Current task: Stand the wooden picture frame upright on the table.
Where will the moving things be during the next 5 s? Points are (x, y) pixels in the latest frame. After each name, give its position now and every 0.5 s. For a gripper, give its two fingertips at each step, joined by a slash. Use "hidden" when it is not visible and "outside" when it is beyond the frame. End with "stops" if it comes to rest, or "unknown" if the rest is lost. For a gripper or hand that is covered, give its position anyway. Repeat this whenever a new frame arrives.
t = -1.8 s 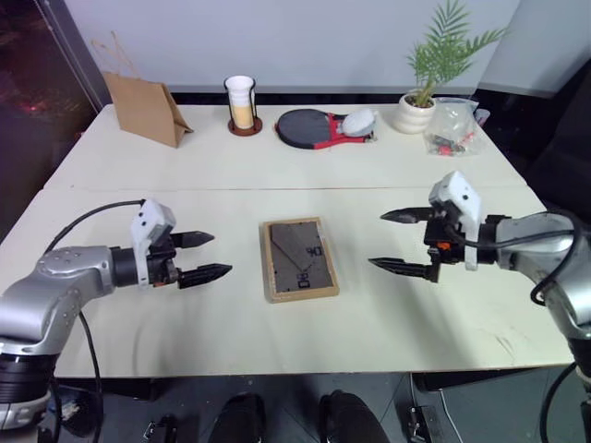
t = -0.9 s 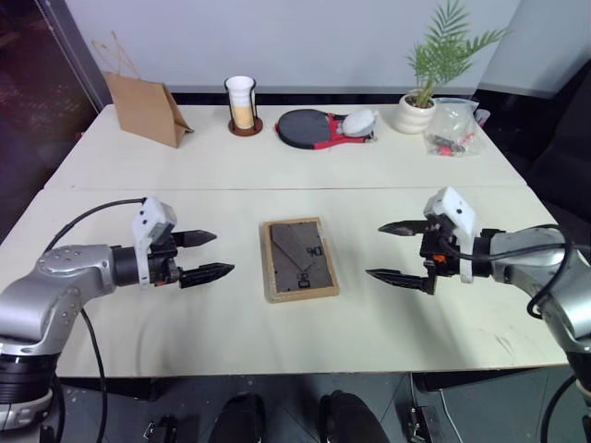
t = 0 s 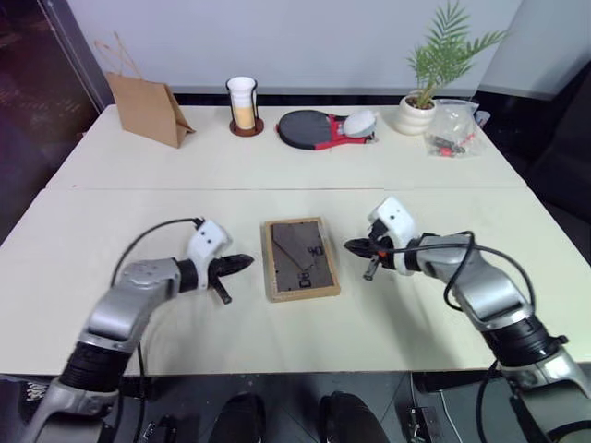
wooden picture frame: (300, 258) (296, 261) (281, 269) (276, 272) (273, 272) (272, 267) (269, 251) (274, 246) stops
left gripper: (253, 258)/(254, 260) (263, 265)/(264, 268) (247, 270)/(248, 273) (247, 281)/(243, 284) (257, 282)/(251, 286) (266, 280)/(260, 286) (268, 268)/(262, 276) stops
right gripper: (344, 244)/(344, 246) (327, 256)/(327, 258) (314, 270)/(314, 272) (321, 272)/(321, 274) (313, 275)/(313, 278) (301, 284)/(301, 286) (316, 235)/(314, 240) (284, 185)/(268, 222) (277, 198)/(262, 232) (276, 203)/(262, 236) (280, 201)/(267, 237)

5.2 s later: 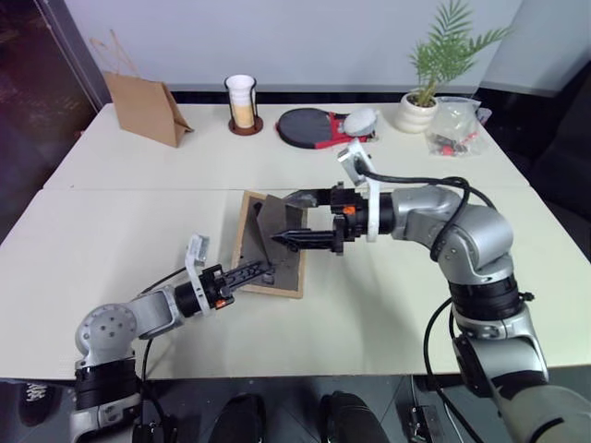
wooden picture frame: (271, 244) (276, 236) (279, 232) (278, 239) (269, 256) (269, 257) (287, 245) (293, 244) (284, 256) (278, 260) (281, 255)
left gripper: (270, 265)/(265, 272) (275, 257)/(270, 265) (278, 254)/(273, 262) (279, 258)/(273, 266) (277, 263)/(272, 269) (256, 271)/(251, 278) (268, 264)/(263, 270) (270, 267)/(265, 274) (262, 279)/(258, 285) (256, 284)/(252, 290) (259, 278)/(255, 284)
right gripper: (282, 200)/(270, 237) (288, 204)/(277, 244) (298, 213)/(287, 253) (317, 215)/(306, 252) (323, 225)/(310, 260) (324, 223)/(309, 258) (309, 187)/(295, 227) (288, 198)/(278, 227) (296, 196)/(284, 226) (289, 216)/(278, 246) (291, 215)/(279, 251)

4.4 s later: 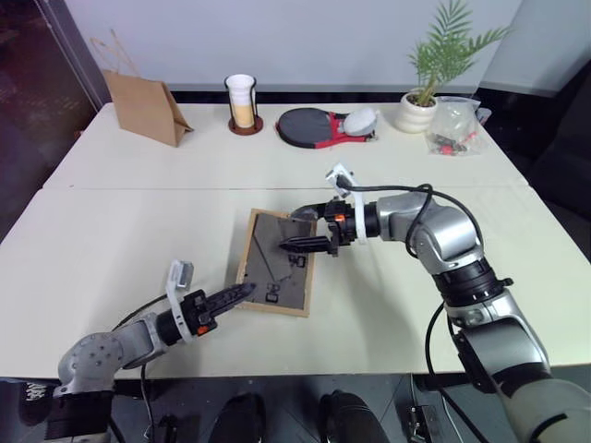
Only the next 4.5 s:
wooden picture frame: (277, 261) (280, 256) (283, 250) (293, 231) (303, 211) (304, 203) (301, 199) (298, 185) (285, 225) (289, 226)
left gripper: (256, 285)/(251, 292) (259, 279)/(254, 285) (262, 273)/(257, 279) (270, 255)/(265, 262) (279, 237)/(274, 245) (277, 234)/(271, 242) (261, 247)/(253, 255) (221, 258)/(205, 254) (218, 262)/(201, 250) (216, 275)/(200, 257)
right gripper: (289, 216)/(278, 246) (291, 215)/(279, 250) (292, 214)/(279, 254) (326, 202)/(316, 247) (339, 205)/(336, 194) (327, 214)/(323, 173) (318, 205)/(315, 177) (303, 195)/(298, 211) (295, 237)/(289, 249) (320, 237)/(319, 260)

